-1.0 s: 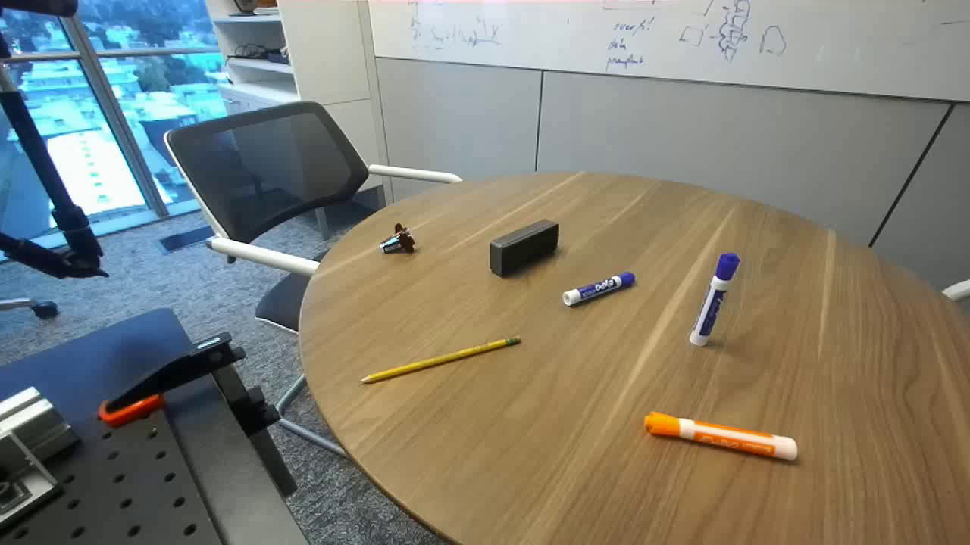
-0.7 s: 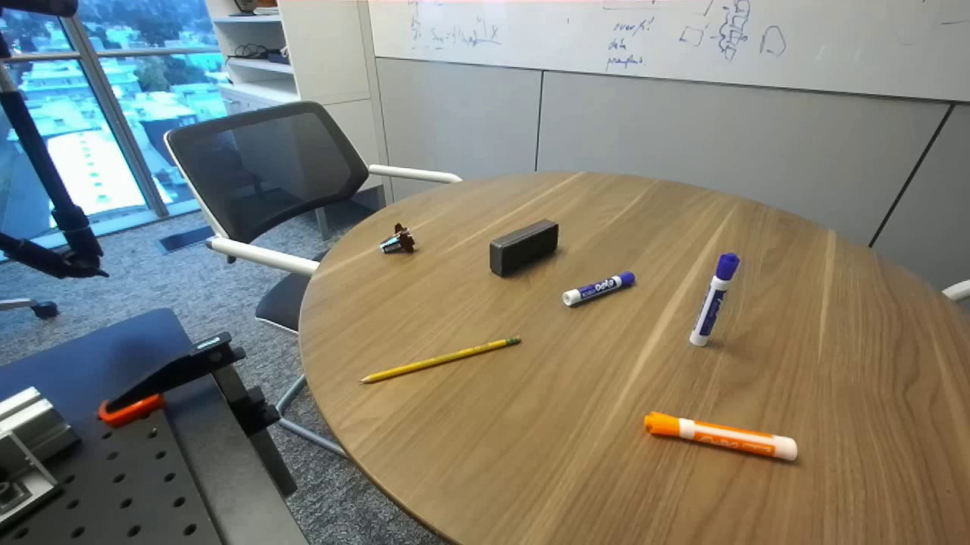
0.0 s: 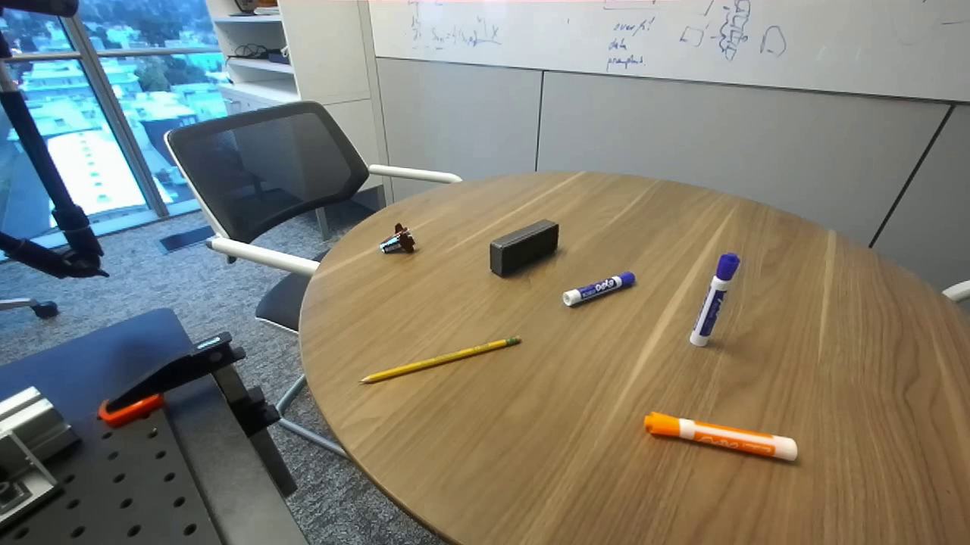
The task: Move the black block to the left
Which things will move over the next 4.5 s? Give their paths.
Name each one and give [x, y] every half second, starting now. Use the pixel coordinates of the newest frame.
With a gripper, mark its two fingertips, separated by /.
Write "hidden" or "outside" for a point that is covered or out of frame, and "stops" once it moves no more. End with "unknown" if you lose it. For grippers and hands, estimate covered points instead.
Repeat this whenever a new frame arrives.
black rectangular block: [524, 248] [524, 248] [524, 248] [524, 248] [524, 248] [520, 244] [498, 232] [485, 247] [487, 257] [487, 257]
gripper: outside [327, 17]/[310, 21] [437, 117]/[416, 104] [494, 190]/[472, 171] [519, 242]/[501, 219] [522, 265]/[511, 250] [489, 244]/[484, 238] [484, 261]/[479, 256] [478, 286]/[467, 273] [455, 275]/[440, 258]

